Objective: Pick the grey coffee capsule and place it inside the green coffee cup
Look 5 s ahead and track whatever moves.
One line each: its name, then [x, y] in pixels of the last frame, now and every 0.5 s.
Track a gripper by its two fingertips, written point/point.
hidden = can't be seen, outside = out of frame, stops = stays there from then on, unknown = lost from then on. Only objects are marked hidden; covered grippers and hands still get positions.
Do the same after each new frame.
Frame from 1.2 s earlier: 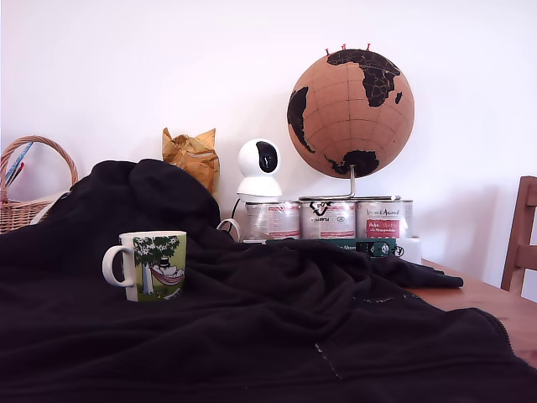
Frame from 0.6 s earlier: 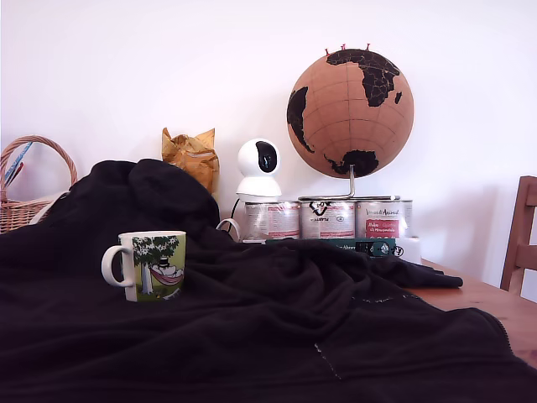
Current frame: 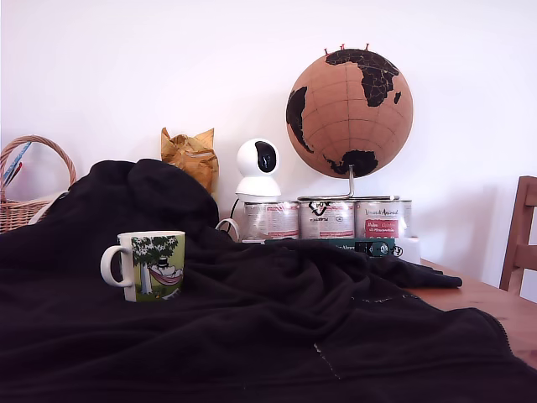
grey coffee capsule: hidden hidden hidden hidden hidden hidden hidden [45, 224] [106, 209] hidden hidden
gripper: outside outside outside outside outside outside outside outside/[12, 265] [108, 209]/[123, 202] [150, 203]/[164, 196] [135, 213]/[169, 197]

